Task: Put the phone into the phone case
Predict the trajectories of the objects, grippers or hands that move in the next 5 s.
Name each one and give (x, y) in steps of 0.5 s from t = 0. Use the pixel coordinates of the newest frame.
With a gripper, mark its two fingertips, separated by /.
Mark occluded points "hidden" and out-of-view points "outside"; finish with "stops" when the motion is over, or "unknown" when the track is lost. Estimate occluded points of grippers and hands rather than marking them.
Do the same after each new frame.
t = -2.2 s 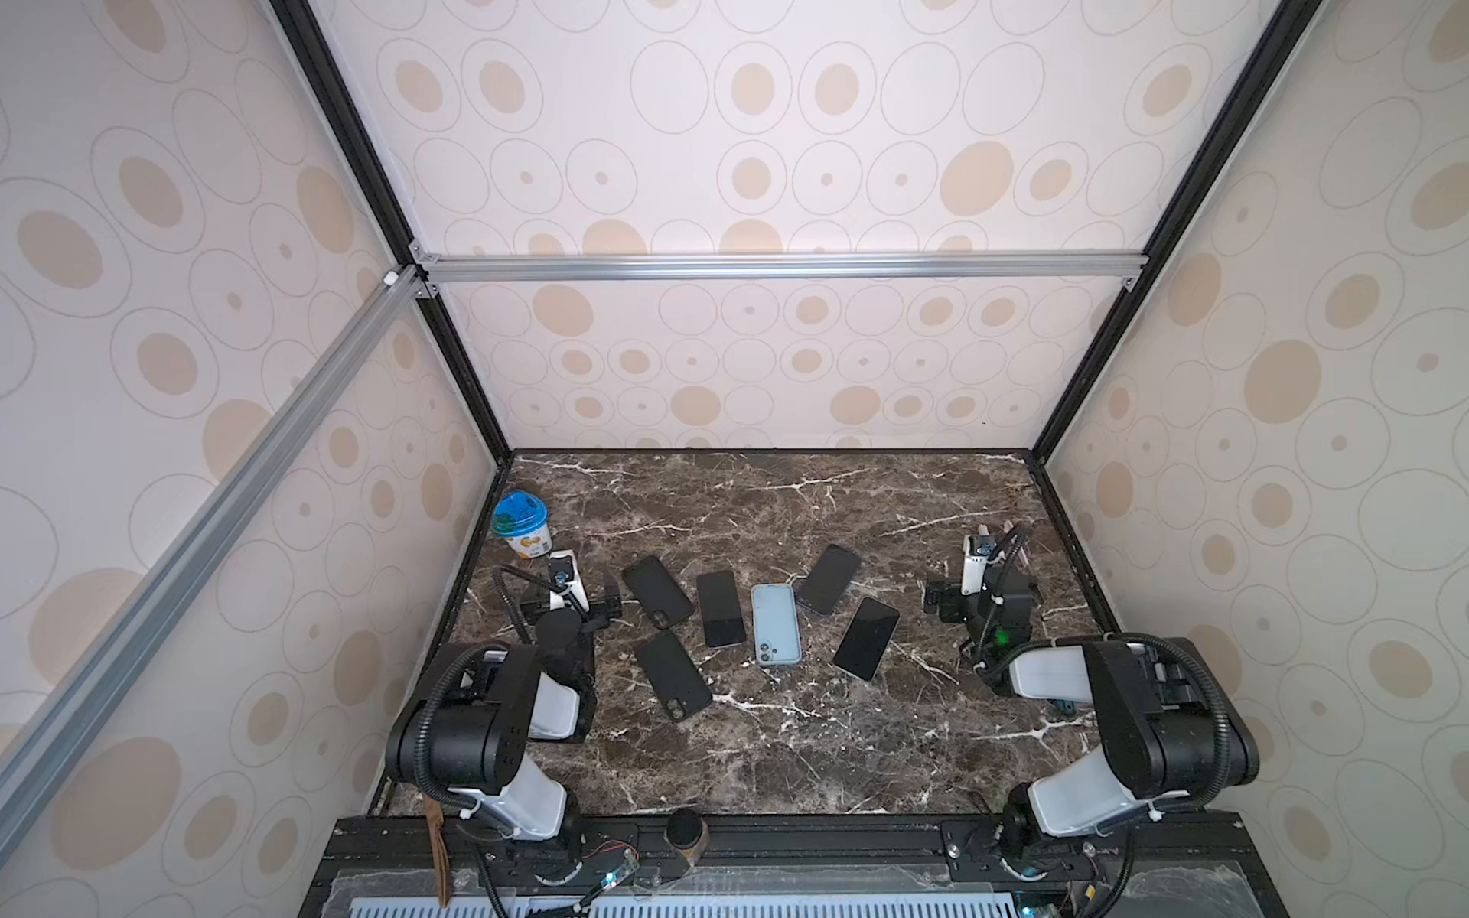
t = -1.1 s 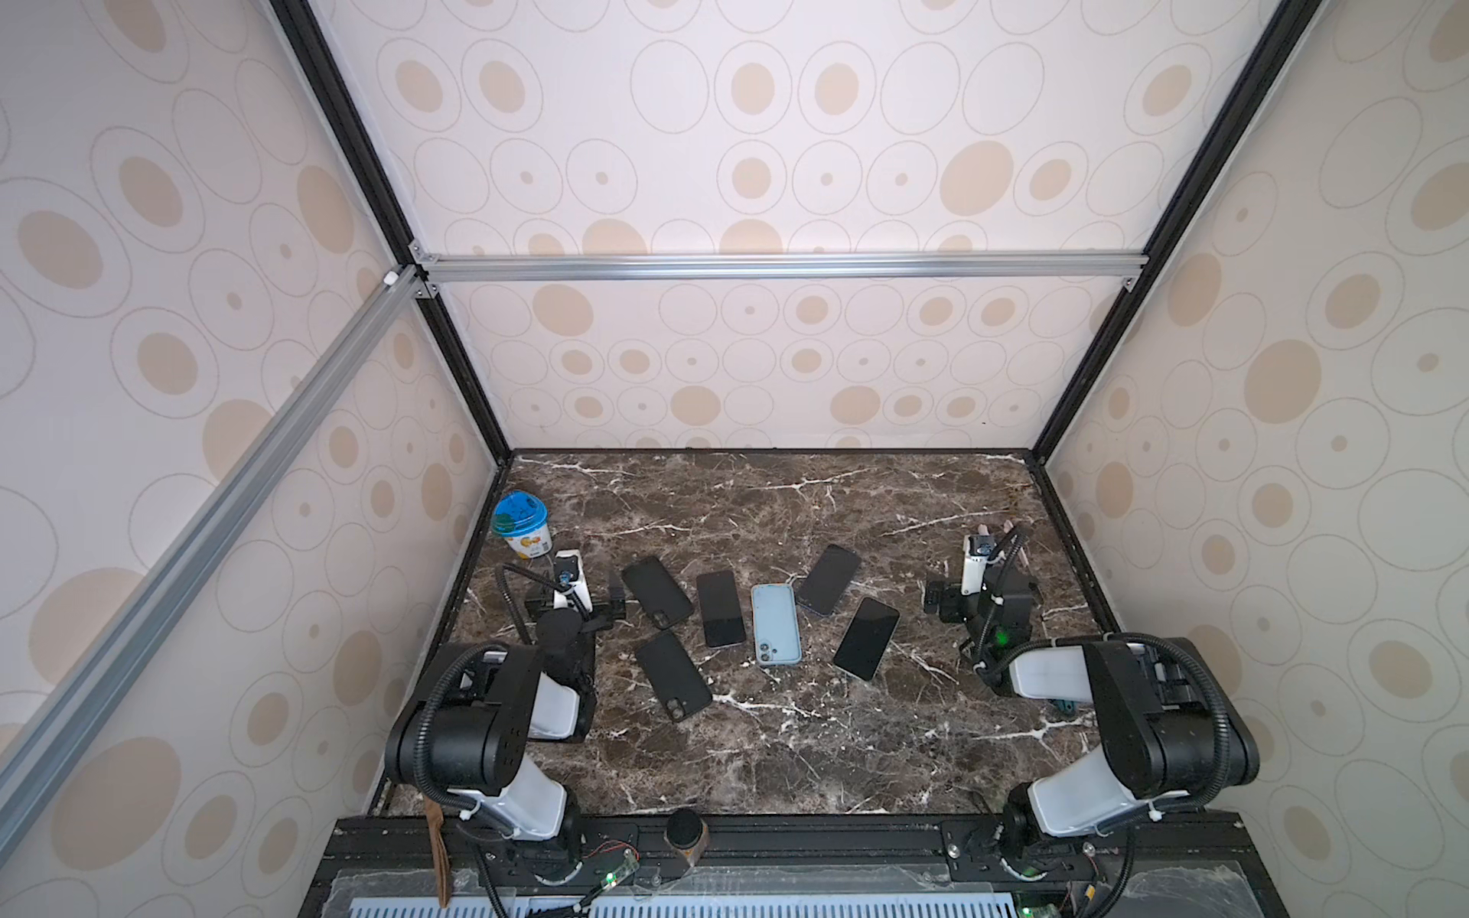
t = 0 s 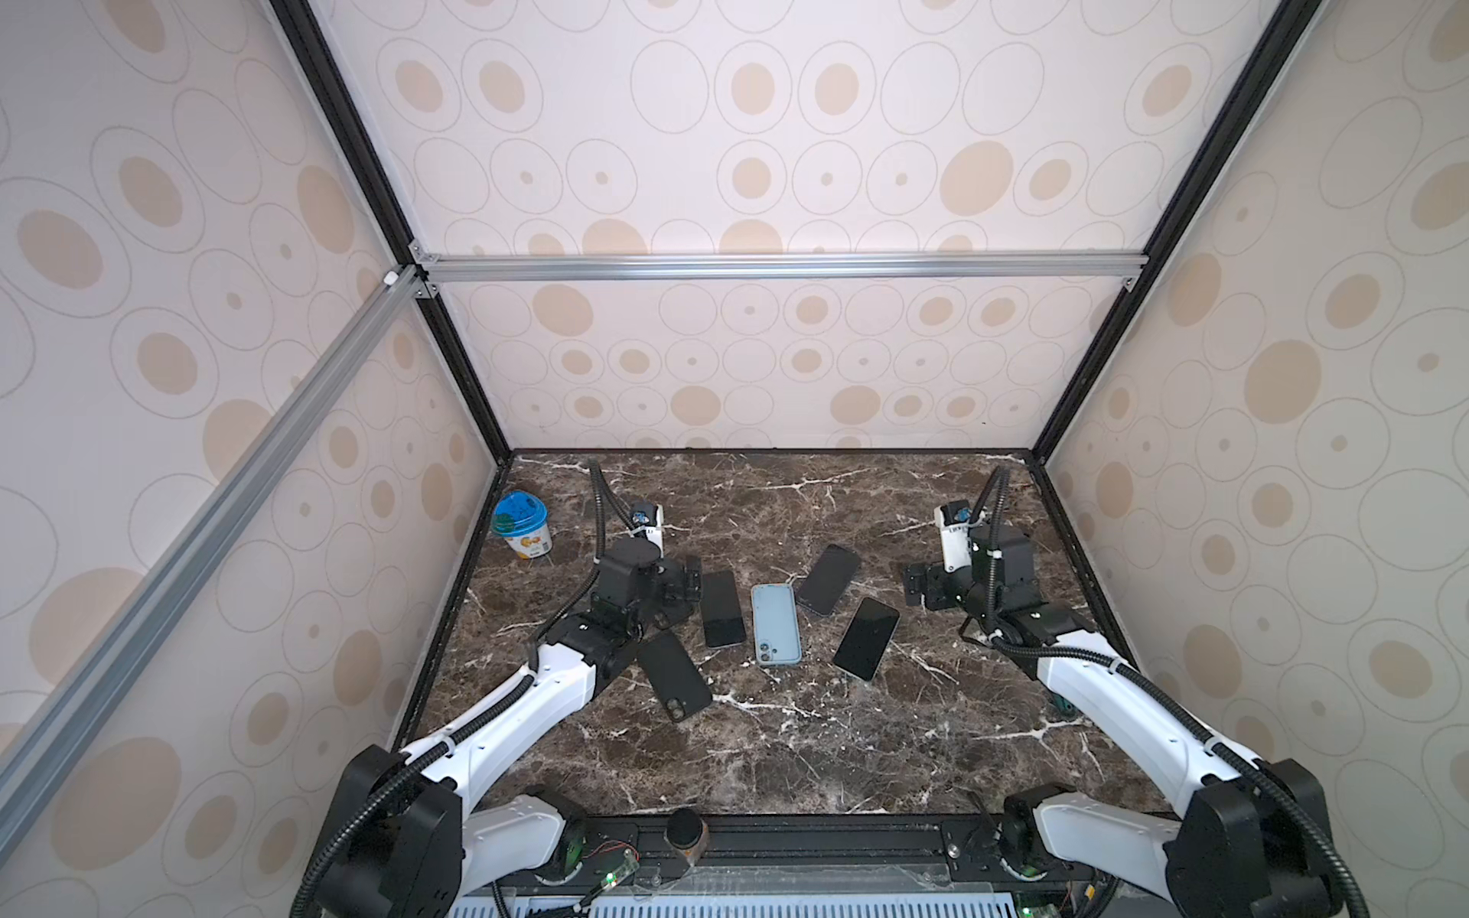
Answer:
light blue phone case: (776, 622) (776, 622) (776, 622) (778, 622) (785, 622) (783, 627) (786, 650) stops
left gripper: (695, 567)/(695, 604) (747, 586)/(747, 626) (780, 604)/(780, 647) (796, 610)/(783, 652) (803, 613)/(780, 654) (808, 615)/(774, 656) (793, 633)/(765, 675) (776, 644)/(760, 686) (767, 652)/(757, 691) (757, 668)/(755, 702) (756, 669)/(754, 702)
right gripper: (902, 569)/(907, 601) (894, 572)/(899, 607) (893, 574)/(897, 608) (891, 576)/(895, 610) (891, 578)/(895, 613) (886, 588)/(897, 617) (872, 603)/(886, 633) (848, 612)/(864, 640) (825, 614)/(844, 640) (808, 617)/(826, 640) (802, 615)/(822, 639)

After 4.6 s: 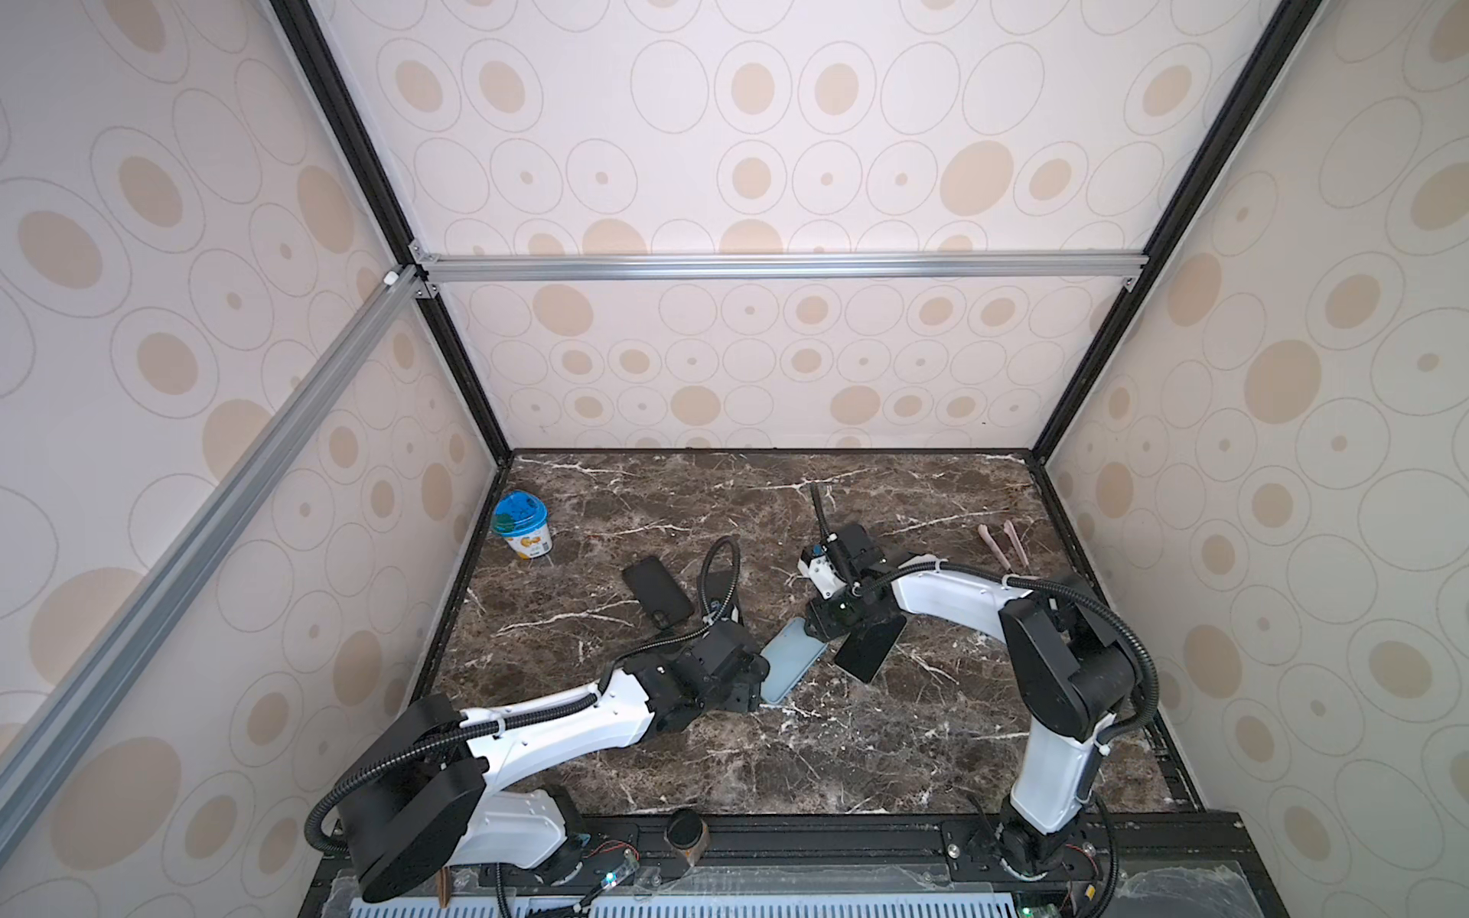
light blue phone case: (787, 661) (789, 660) (790, 645) (795, 636) stops
left gripper: (757, 668)/(755, 702) (756, 669)/(754, 702) (753, 661)/(753, 698) (747, 652)/(748, 687) (742, 643)/(744, 675) (750, 631)/(750, 662) (755, 627)/(755, 658) (753, 622)/(751, 657) (749, 620)/(746, 656) stops
right gripper: (806, 617)/(824, 640) (801, 615)/(821, 639) (801, 613)/(819, 638) (811, 608)/(825, 634) (821, 604)/(830, 629) (819, 604)/(828, 629) (829, 605)/(839, 631) (854, 616)/(870, 640) (856, 617)/(881, 642) (854, 620)/(889, 645) (854, 627)/(898, 647)

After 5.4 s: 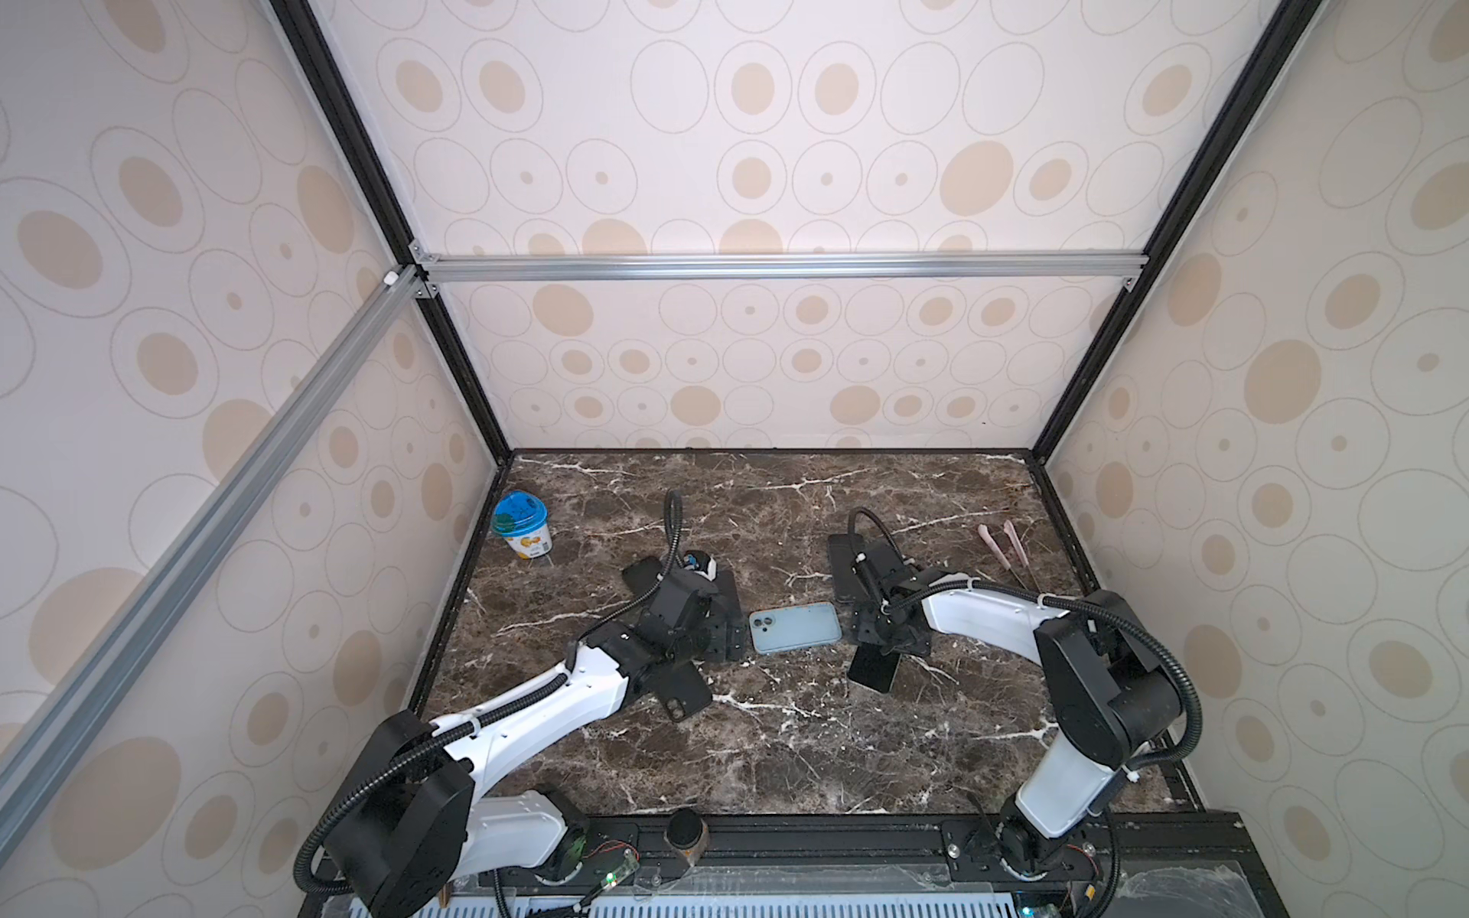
black smartphone: (879, 649) (884, 656) (884, 656) (884, 655) (886, 659) (859, 645) (832, 632) (816, 622) (813, 620) stops
left gripper: (739, 617)/(737, 656) (737, 617)/(737, 659) (737, 619)/(737, 661) (739, 620)/(739, 661) (748, 617)/(746, 659) (753, 609)/(750, 647) (758, 600)/(754, 636) (767, 597)/(762, 625) (775, 597)/(770, 618) (774, 593)/(769, 616) (767, 583)/(764, 605)
right gripper: (854, 633)/(907, 649) (856, 643)/(914, 654) (858, 653)/(912, 664) (858, 650)/(909, 662) (863, 656)/(911, 666) (841, 652)/(886, 651) (819, 647)/(862, 637) (806, 643)/(847, 628) stops

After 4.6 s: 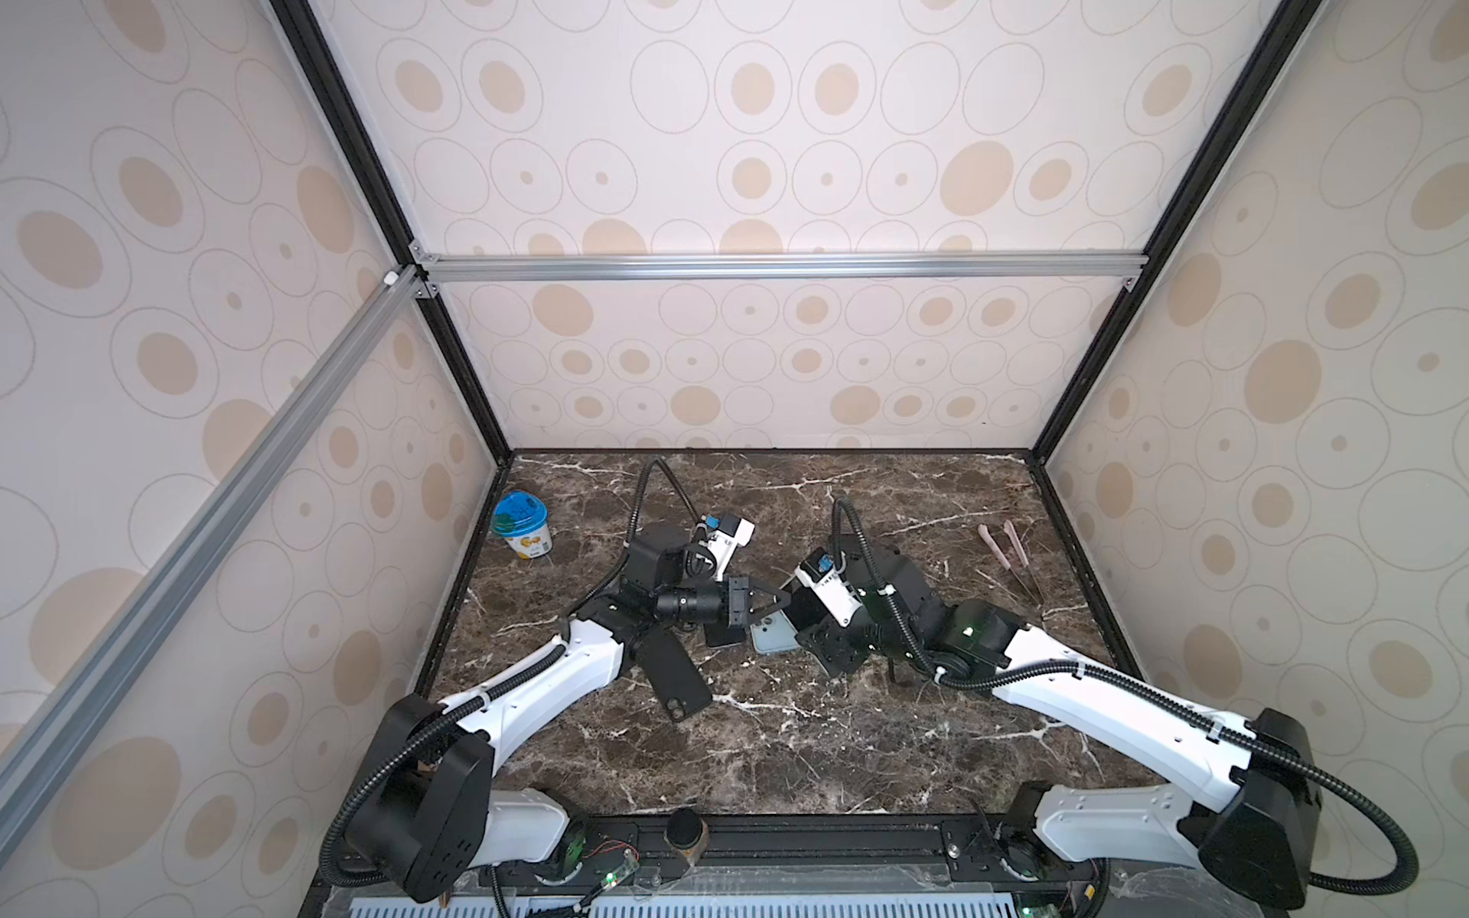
black smartphone: (813, 620) (809, 607) (803, 579) (794, 543) (787, 513) (784, 507) (780, 500) (778, 500) (795, 526) (824, 571) (823, 599)
left gripper: (774, 592)/(769, 615) (765, 581)/(762, 602) (754, 559)/(753, 579) (741, 530)/(743, 549) (730, 506)/(735, 523) (727, 500)/(734, 514) (723, 496)/(730, 507) (723, 497)/(730, 506) (718, 520)/(726, 535) (733, 562)/(736, 591) (752, 593)/(751, 625)
right gripper: (803, 643)/(845, 627) (805, 641)/(845, 622) (808, 615)/(839, 604) (812, 573)/(831, 577) (815, 535)/(824, 552) (815, 525)/(824, 541) (815, 519)/(824, 535) (816, 513)/(823, 529) (837, 531)/(838, 552) (859, 557)/(861, 582) (852, 575)/(859, 598)

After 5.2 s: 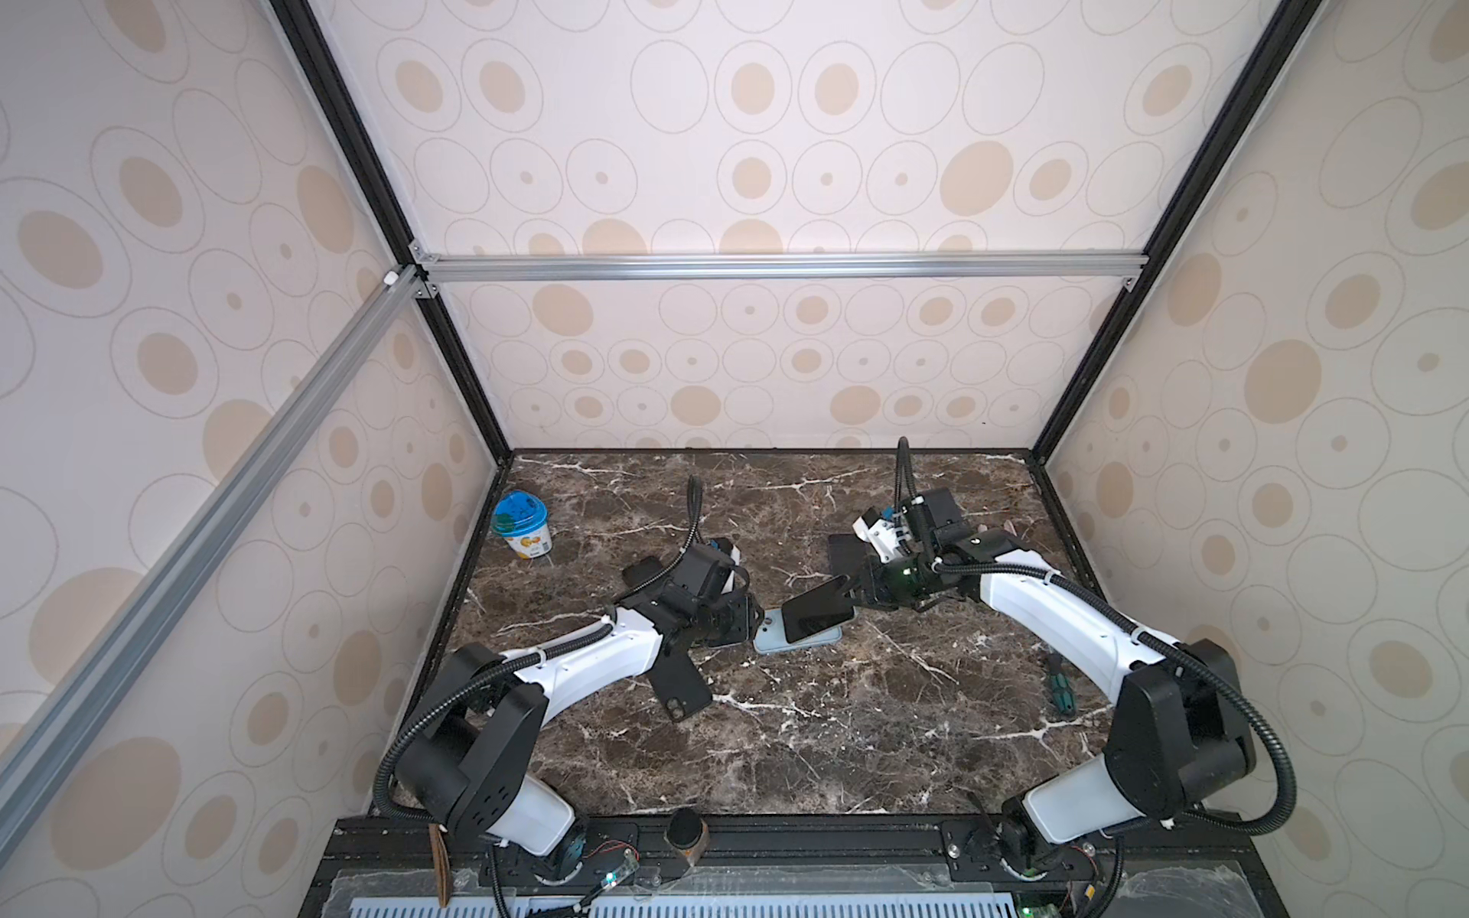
right gripper: (847, 581)/(856, 604) (840, 588)/(849, 608) (836, 588)/(847, 610) (832, 586)/(843, 607) (827, 587)/(839, 608) (826, 589)/(838, 610) (829, 593)/(838, 614) (831, 598)/(841, 619) (838, 605)/(847, 626) (843, 608)/(854, 629) (849, 611)/(860, 632)

